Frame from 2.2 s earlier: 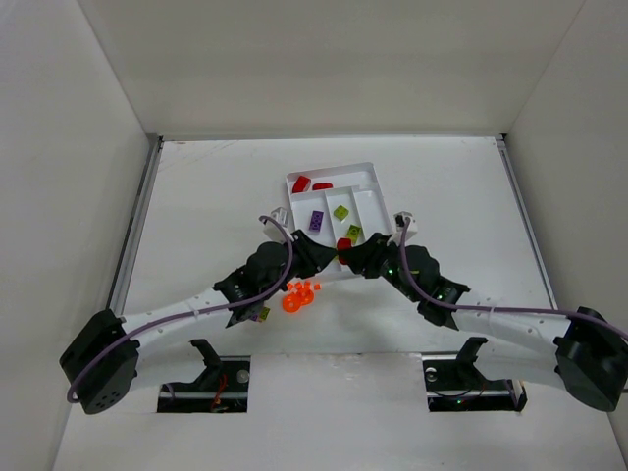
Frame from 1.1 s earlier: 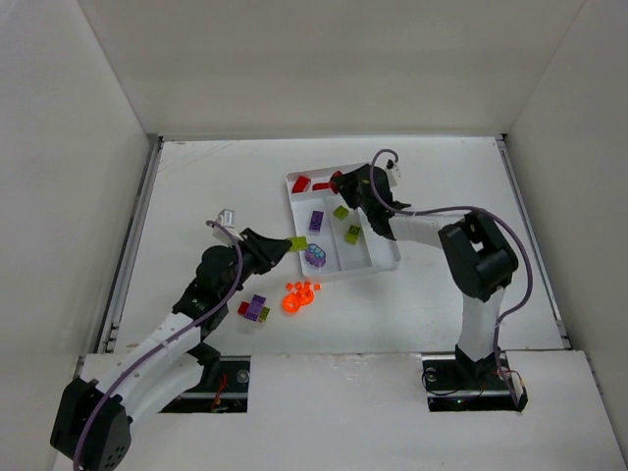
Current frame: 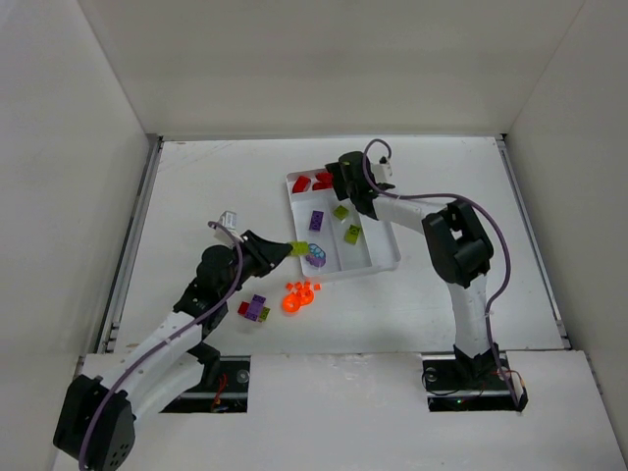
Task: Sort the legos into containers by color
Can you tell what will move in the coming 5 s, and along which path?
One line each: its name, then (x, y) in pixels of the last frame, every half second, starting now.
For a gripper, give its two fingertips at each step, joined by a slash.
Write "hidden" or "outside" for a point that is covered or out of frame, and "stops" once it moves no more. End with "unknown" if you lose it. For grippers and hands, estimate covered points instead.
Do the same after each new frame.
long lime green brick: (298, 248) (323, 244) (346, 242) (357, 250) stops
robot's left gripper: (286, 247)/(290, 245) (313, 241)/(318, 239) (343, 237)/(349, 237) (341, 244)/(360, 242) (301, 222)/(314, 220) (259, 251)/(267, 248) (255, 257)/(264, 254) (256, 257)/(266, 254) (269, 254)/(281, 252) stops
robot's right gripper: (329, 167)/(335, 182) (357, 198)/(358, 199) (388, 207)/(395, 212) (386, 213)/(403, 221) (379, 222)/(383, 223) (296, 286)/(312, 279) (295, 301)/(306, 297) (298, 304)/(302, 304) (304, 298)/(304, 298) (287, 300)/(299, 293) (287, 296)/(297, 290)

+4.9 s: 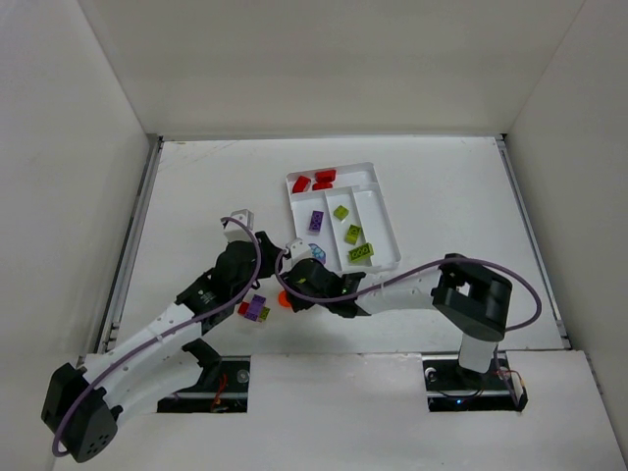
round orange piece: (286, 298) (286, 298) (305, 271) (380, 225) (378, 230) (376, 233) (376, 233) hidden hidden hidden (376, 233)
robot's left gripper: (269, 252)/(281, 250) (268, 250)/(280, 248) (271, 253)/(283, 252) (308, 282)/(321, 285) (304, 292)/(321, 296) (297, 298)/(316, 301) (295, 301)/(312, 302) (296, 300)/(312, 301) (301, 296)/(313, 298) (301, 296)/(313, 297) (336, 259)/(348, 261)
robot's right gripper: (287, 297)/(298, 290) (291, 295)/(293, 294) (312, 265)/(312, 265) (389, 223)/(389, 223) (381, 218)/(390, 220) (373, 210)/(387, 212) (366, 220)/(379, 222) (355, 227)/(368, 227) (353, 228)/(367, 228) (357, 227)/(371, 228) (401, 213)/(417, 221)

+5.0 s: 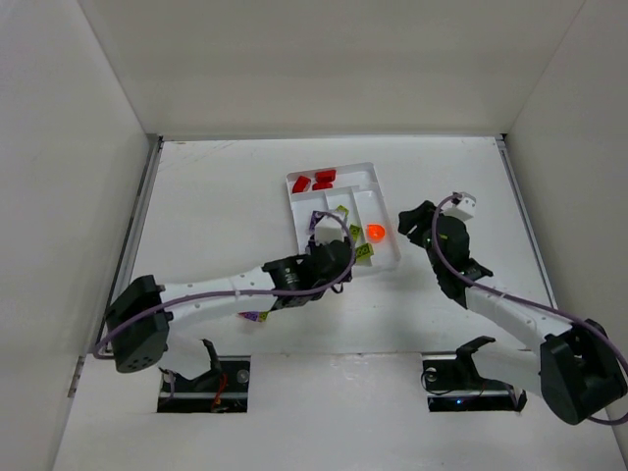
red sloped brick: (245, 309) (245, 309) (245, 309) (245, 309) (245, 309) hidden hidden hidden (274, 304) (298, 282) (306, 273)
purple stepped brick: (255, 308) (255, 308) (255, 308) (255, 308) (255, 308) hidden hidden hidden hidden hidden (320, 263)
robot's left gripper: (336, 259)/(349, 261) (363, 215)/(375, 216) (363, 208)/(383, 209) (297, 201)/(315, 198) (213, 259)/(228, 246) (211, 275)/(224, 261) (217, 275)/(230, 262) (222, 276)/(235, 264) (245, 279)/(258, 270) (286, 278)/(300, 274) (295, 271)/(303, 268)
robot's right gripper: (401, 213)/(417, 221) (410, 213)/(424, 223) (412, 212)/(425, 222) (364, 226)/(371, 227) (245, 296)/(271, 283) (242, 313)/(266, 300) (248, 309)/(272, 298) (253, 311)/(271, 304) (283, 294)/(302, 288) (304, 275)/(322, 272) (309, 271)/(326, 269)

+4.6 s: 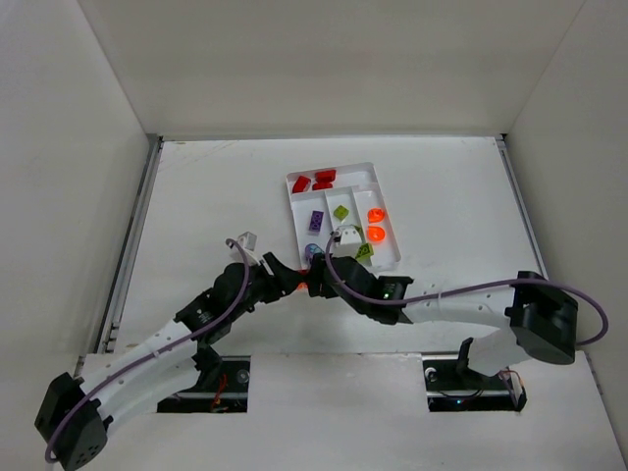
red sloped brick: (304, 277) (307, 272) (301, 261) (333, 180) (352, 167) (355, 178) stops
purple stepped brick: hidden (320, 263) (341, 245) (384, 237) (390, 233) (391, 233) (378, 234) (351, 234) (331, 239) (322, 246) (323, 247)
small lime green brick: hidden hidden (335, 248) (374, 247) (381, 242) (381, 242) (368, 242) (344, 241) (325, 245) (314, 250) (315, 251)
robot's left gripper: (288, 279)/(302, 274) (297, 271)/(303, 268) (287, 261)/(293, 258) (318, 184)/(324, 180) (342, 166)/(348, 163) (341, 170)/(354, 162) (341, 209)/(352, 204) (306, 247)/(320, 247) (302, 251)/(320, 261) (307, 250)/(322, 259) (312, 251)/(322, 257)
robot's right gripper: (306, 275)/(324, 272) (310, 272)/(326, 270) (327, 253)/(341, 253) (370, 239)/(385, 243) (379, 237)/(393, 241) (378, 237)/(392, 241) (367, 238)/(380, 240) (339, 242)/(346, 247) (320, 247)/(322, 259) (311, 247)/(311, 260) (312, 248)/(312, 260)

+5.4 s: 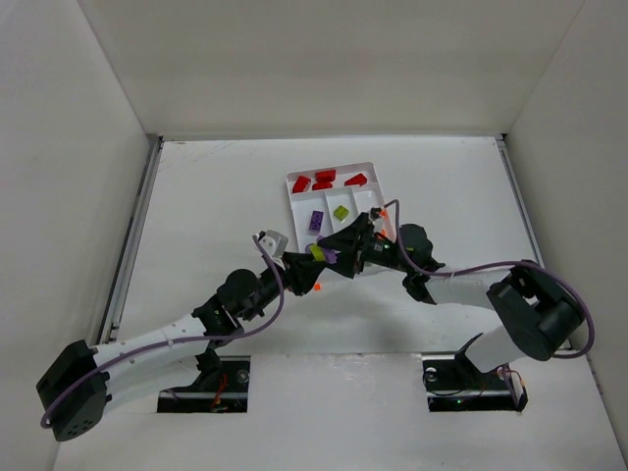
purple stepped brick: (327, 250) (324, 253) (328, 251) (335, 245) (338, 240) (327, 240) (330, 242) (329, 246) hidden (329, 246) (329, 246)
small lime green brick: (317, 253) (315, 256) (313, 257) (312, 254) (309, 252) (299, 249) (295, 250) (312, 245) hidden hidden (343, 220)
robot's left gripper: (314, 255)/(324, 261) (311, 259)/(320, 265) (311, 261)/(321, 267) (313, 259)/(322, 265) (306, 255)/(315, 259) (295, 253)/(305, 255) (290, 255)/(300, 256) (305, 249)/(316, 250) (337, 231)/(348, 232) (340, 223)/(353, 224) (322, 217)/(331, 217)
robot's right gripper: (318, 243)/(319, 260) (325, 248)/(328, 256) (323, 253)/(325, 258) (329, 250)/(331, 255) (340, 238)/(343, 243) (324, 240)/(331, 243) (325, 241)/(336, 243) (342, 229)/(347, 229) (384, 232)/(391, 234) (381, 228)/(390, 231) (373, 236)/(374, 236)

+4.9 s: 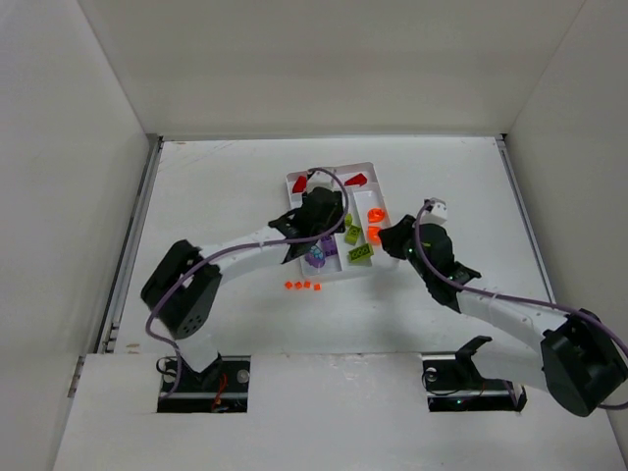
robot's left gripper: (328, 217)/(342, 217) (278, 256)/(286, 256) (271, 271)/(279, 269) (267, 274)/(275, 271) (266, 275)/(275, 273) (274, 282)/(285, 281) (282, 285)/(295, 284) stops
robot's right gripper: (380, 231)/(383, 232) (326, 263)/(330, 262) (298, 293)/(308, 289) (294, 285)/(304, 281) (297, 283)/(301, 281) (305, 267)/(309, 266) (380, 243)/(383, 243) (379, 244)/(395, 246) stops

